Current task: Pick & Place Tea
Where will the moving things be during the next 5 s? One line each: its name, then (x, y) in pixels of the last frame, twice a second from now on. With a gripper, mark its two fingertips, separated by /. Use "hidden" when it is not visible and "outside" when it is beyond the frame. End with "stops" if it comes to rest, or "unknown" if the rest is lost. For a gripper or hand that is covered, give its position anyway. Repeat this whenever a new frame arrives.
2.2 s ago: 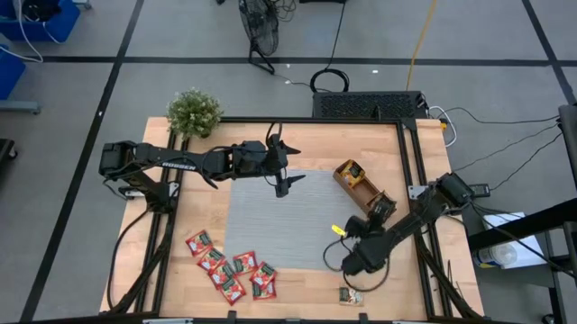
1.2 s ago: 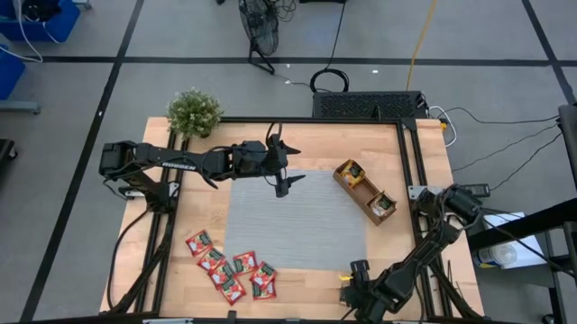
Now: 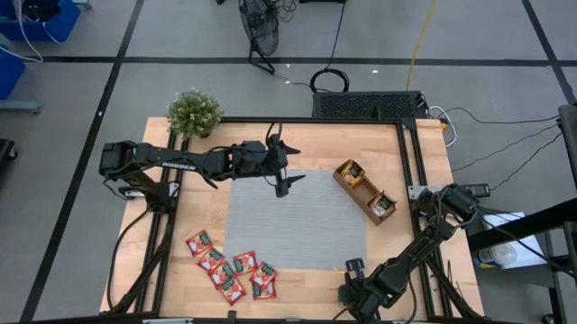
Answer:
beige tea packet: (349, 293) (358, 235) (375, 207) (378, 207) (378, 207) (378, 206) hidden hidden hidden hidden hidden
robot's right gripper: (351, 293)/(351, 293) (363, 235)/(363, 234) (380, 206)/(381, 206) (384, 208)/(384, 208) (383, 210)/(388, 205) (381, 211)/(387, 204) (376, 208)/(376, 208) (379, 208)/(379, 208) (376, 213)/(376, 213) (373, 217)/(373, 217) (355, 227)/(355, 227)

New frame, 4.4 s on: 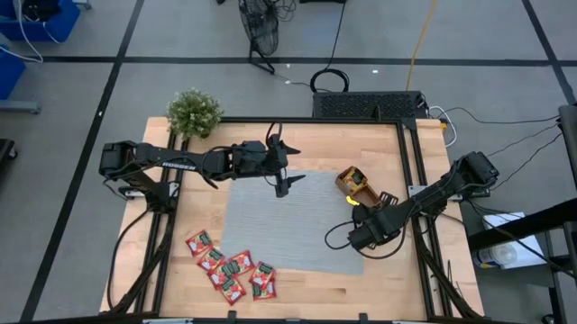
robot's left gripper: (302, 152)/(306, 175) (302, 152)/(306, 175) (302, 152)/(306, 175) (302, 152)/(306, 175) (302, 152)/(306, 175) (302, 152)/(307, 175) (301, 146)/(308, 168) (250, 167)/(260, 186) (195, 217)/(211, 232) (188, 244)/(205, 255) (188, 244)/(206, 252)
robot's right gripper: (374, 217)/(374, 217) (363, 224)/(363, 224) (365, 236)/(365, 236) (372, 232)/(372, 232) (384, 235)/(384, 235) (377, 225)/(377, 225) (373, 229)/(373, 229) stops

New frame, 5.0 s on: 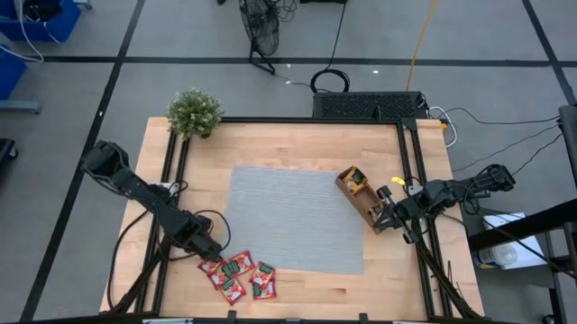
red tea packet: (211, 260) (209, 260) hidden (284, 201) (323, 196) (350, 193) (356, 201) (354, 206) (351, 203) (352, 207) hidden
robot's left gripper: (188, 244)/(206, 252) (194, 251)/(202, 253) (199, 243)/(201, 244) (273, 204)/(274, 206) (330, 191)/(330, 193) (360, 198)/(360, 199) (361, 199)/(361, 200) (361, 211)/(361, 213) (355, 202)/(355, 204) (356, 207)/(356, 209) (355, 210)/(355, 211)
robot's right gripper: (373, 229)/(373, 229) (373, 229)/(373, 229) (373, 229)/(373, 229) (373, 229)/(373, 229) (373, 228)/(373, 228) (373, 228)/(373, 228) (373, 228)/(373, 228) (376, 226)/(376, 226) (386, 220)/(386, 220) (375, 194)/(375, 194) (352, 192)/(352, 181)

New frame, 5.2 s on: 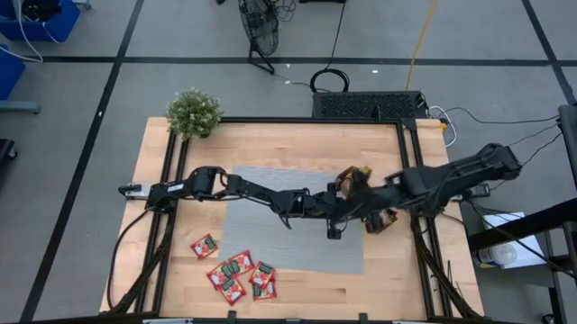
robot's left gripper: (354, 211)/(354, 212) (354, 211)/(354, 212) (354, 212)/(354, 213) (353, 209)/(353, 214) (353, 209)/(353, 213) (353, 209)/(353, 214) (352, 209)/(353, 214) (352, 209)/(353, 214) (343, 201)/(344, 205) stops
robot's right gripper: (350, 209)/(347, 195) (355, 217)/(351, 209) (357, 209)/(357, 209) (375, 188)/(375, 188) (376, 185)/(376, 185) (372, 186)/(372, 186) (374, 186)/(371, 185) (365, 175)/(362, 172) (370, 190)/(372, 184) (367, 192)/(370, 186) (365, 197)/(368, 191)

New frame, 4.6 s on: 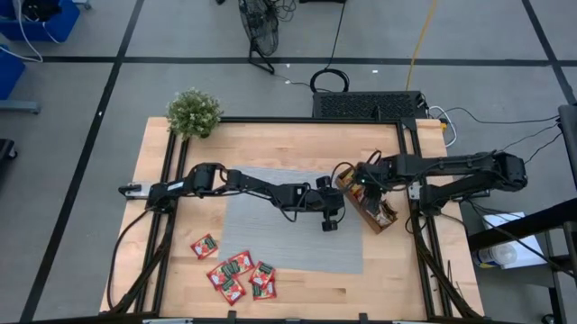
robot's right gripper: (367, 192)/(370, 186) (364, 197)/(367, 191) (362, 200)/(362, 200) (371, 187)/(372, 185) (365, 193)/(369, 185) (364, 192)/(365, 191) (364, 190)/(364, 190) (371, 180)/(371, 180) (365, 185)/(365, 185) (370, 189)/(370, 189) (373, 190)/(373, 190)

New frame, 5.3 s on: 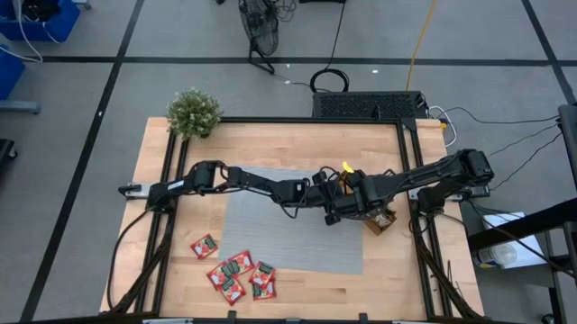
gray placemat: (294, 220) (294, 220) (294, 220) (294, 220) (294, 220) (292, 223) (290, 226) stops
robot's left gripper: (341, 195)/(342, 199) (340, 195)/(342, 199) (334, 198)/(335, 202) (332, 201)/(333, 205) (331, 202)/(333, 206) (331, 202)/(332, 206) (330, 201)/(330, 205) (325, 209)/(325, 214) (309, 196)/(309, 201) (306, 193)/(307, 197) (306, 192)/(306, 197)
robot's right gripper: (372, 191)/(372, 191) (371, 190)/(371, 190) (375, 192)/(375, 192) (371, 191)/(371, 191) (372, 185)/(372, 185) (368, 186)/(374, 179) (360, 201)/(362, 198) (358, 207)/(358, 207) (356, 211)/(356, 211) (357, 214)/(357, 214) (362, 199)/(362, 199)

